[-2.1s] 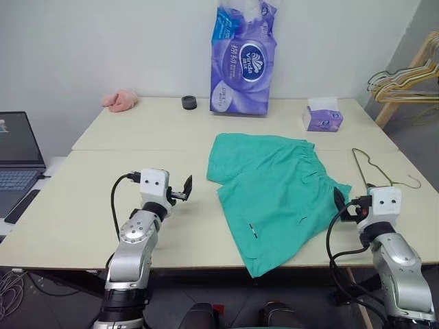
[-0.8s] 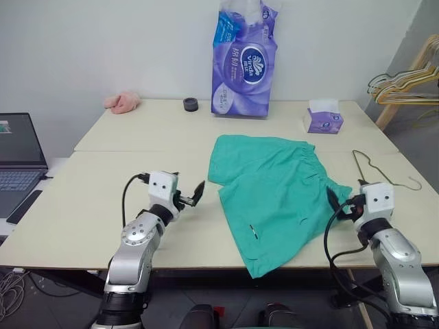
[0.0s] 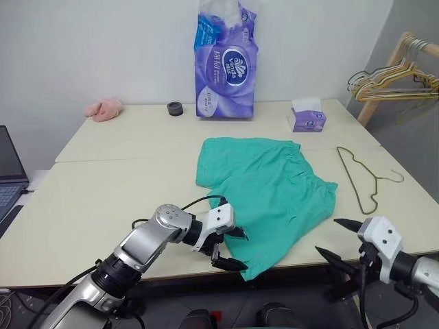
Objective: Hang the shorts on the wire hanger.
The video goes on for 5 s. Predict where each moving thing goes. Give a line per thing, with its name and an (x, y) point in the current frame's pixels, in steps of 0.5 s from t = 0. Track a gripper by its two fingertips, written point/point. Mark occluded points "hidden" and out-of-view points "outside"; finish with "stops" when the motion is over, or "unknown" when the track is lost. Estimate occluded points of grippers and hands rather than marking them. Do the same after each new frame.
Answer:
teal shorts: (261, 197) (255, 195) (252, 188) (248, 186) (241, 185) (226, 199) (228, 232) (231, 233) (235, 232) (232, 233) (229, 234)
olive green wire hanger: (364, 179) (357, 176) (355, 175) (355, 175) (355, 175) (355, 175) (362, 176) (363, 176) (364, 177) (361, 176) (357, 173)
left gripper: (248, 239)/(248, 268) (249, 242)/(249, 265) (235, 236)/(237, 239) (223, 228)/(225, 231) (212, 227)/(213, 230) (177, 255)/(178, 258) (174, 303)/(174, 306) (182, 294)/(181, 309) (201, 258)/(200, 293) (227, 180)/(238, 206) (238, 171)/(247, 200)
right gripper: (315, 247)/(333, 220) (313, 247)/(331, 220) (322, 222)/(336, 195) (310, 209)/(309, 180) (300, 191)/(300, 186) (284, 208)/(283, 206) (303, 252)/(303, 249) (310, 258)/(307, 245) (323, 248)/(323, 220) (337, 187)/(361, 178) (358, 194)/(373, 189)

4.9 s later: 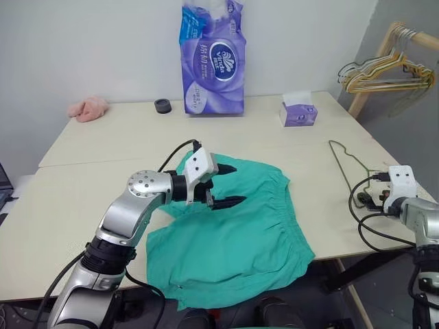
olive green wire hanger: (356, 173) (359, 173) (350, 172) (355, 163) (288, 161) (272, 171) (257, 167) (247, 167) (248, 170) (248, 175) (256, 187)
left gripper: (237, 169)/(247, 197) (240, 178)/(246, 209) (241, 180)/(248, 211) (241, 167)/(251, 197) (225, 134)/(240, 158) (201, 159)/(211, 179) (206, 178)/(215, 198) (213, 195)/(217, 208) (218, 202)/(219, 205) (216, 203)/(217, 205) (219, 206)/(219, 209)
right gripper: (357, 194)/(375, 188) (361, 196)/(368, 192) (361, 199)/(365, 197) (365, 197)/(368, 194) (322, 186)/(324, 184) (318, 171)/(318, 168) (303, 161)/(303, 158) (293, 158)/(294, 155) (294, 164)/(294, 160) (296, 192)/(302, 166) (292, 209)/(297, 186)

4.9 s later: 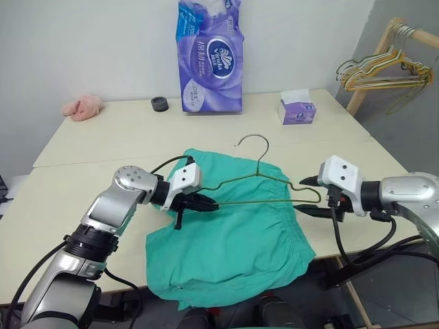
olive green wire hanger: (256, 185) (259, 193) (261, 187) (278, 179) (317, 199) (337, 211) (321, 204) (306, 197) (300, 183) (277, 178) (264, 185)
left gripper: (218, 205)/(219, 208) (221, 209)/(222, 212) (222, 188)/(226, 199) (209, 157)/(217, 172) (211, 180)/(214, 197) (211, 185)/(212, 203) (208, 182)/(210, 199) (205, 179)/(208, 196) (204, 172)/(209, 189) (213, 156)/(215, 183) (221, 154)/(219, 184)
right gripper: (293, 207)/(298, 182) (287, 215)/(291, 200) (288, 215)/(290, 207) (299, 217)/(300, 214) (327, 244)/(328, 241) (337, 261)/(338, 258) (320, 249)/(321, 247) (303, 237)/(304, 235) (302, 223)/(303, 221) (293, 217)/(294, 214) (287, 217)/(289, 214)

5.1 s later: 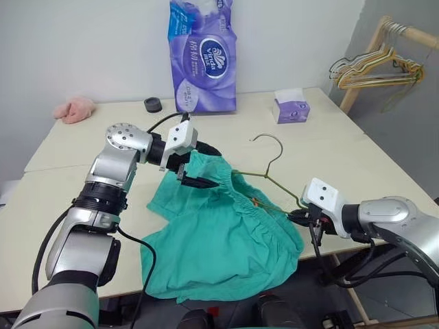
teal shorts: (221, 233) (220, 232) (219, 233) (219, 233) (216, 232) (218, 233) (222, 235) (242, 239) (242, 237) (257, 232) (261, 230)
olive green wire hanger: (262, 186) (255, 191) (254, 190) (254, 189) (252, 185) (252, 182) (252, 183) (248, 191) (244, 195) (252, 193) (265, 194)
left gripper: (222, 155)/(219, 184) (221, 175)/(220, 208) (219, 187)/(220, 204) (219, 199)/(219, 202) (217, 195)/(218, 198) (217, 193)/(217, 196) (216, 194)/(216, 197) (211, 202)/(211, 205) (207, 205)/(207, 208) (214, 202)/(215, 205) (224, 201)/(224, 204)
right gripper: (287, 217)/(288, 215) (284, 218)/(285, 215) (298, 223)/(300, 208) (316, 230)/(318, 201) (293, 257)/(306, 240) (275, 256)/(289, 247) (278, 248)/(284, 245) (313, 226)/(316, 224) (309, 227)/(311, 225) (302, 208)/(304, 205) (295, 200)/(296, 197)

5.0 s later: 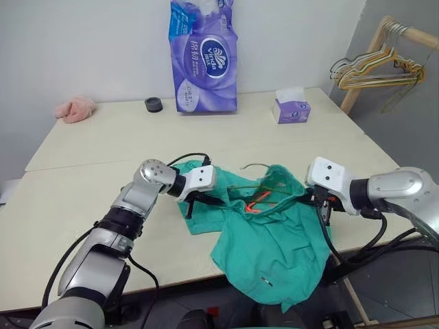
teal shorts: (261, 230) (272, 227) (272, 226) (273, 227) (272, 226) (273, 226) (272, 226) (271, 226) (270, 225) (269, 225) (294, 217)
olive green wire hanger: (265, 194) (272, 194) (275, 195) (276, 195) (273, 193) (275, 193) (275, 193) (274, 192) (274, 192) (273, 192) (324, 174)
left gripper: (224, 201)/(224, 204) (233, 202)/(233, 205) (237, 204)/(237, 206) (238, 203)/(238, 206) (237, 188)/(241, 208) (212, 177)/(215, 196) (217, 187)/(217, 194) (217, 181)/(218, 191) (217, 173)/(219, 188) (217, 164)/(220, 186) (237, 152)/(241, 175)
right gripper: (295, 200)/(296, 197) (300, 214)/(305, 190) (313, 210)/(318, 189) (304, 208)/(306, 202) (304, 210)/(305, 206) (307, 212)/(308, 208) (308, 212)/(309, 209) (307, 213)/(308, 210) (307, 213)/(307, 210) (306, 213)/(307, 210) (333, 210)/(334, 207)

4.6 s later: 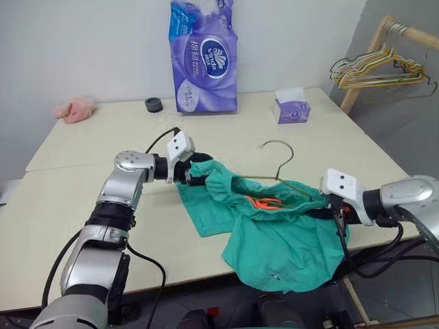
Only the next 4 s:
teal shorts: (268, 223) (301, 215) (341, 205) (401, 189) (426, 180) (432, 182) stops
olive green wire hanger: (272, 188) (336, 171) (388, 158) hidden hidden hidden hidden hidden hidden
left gripper: (213, 158)/(217, 180) (243, 150)/(247, 174) (278, 140)/(283, 168) (326, 123)/(331, 160) (342, 122)/(348, 161) (359, 121)/(365, 163) (378, 98)/(387, 142) (374, 92)/(384, 136) (357, 92)/(367, 134)
right gripper: (304, 212)/(305, 210) (340, 209)/(341, 207) (368, 207)/(370, 204) outside outside outside outside outside outside

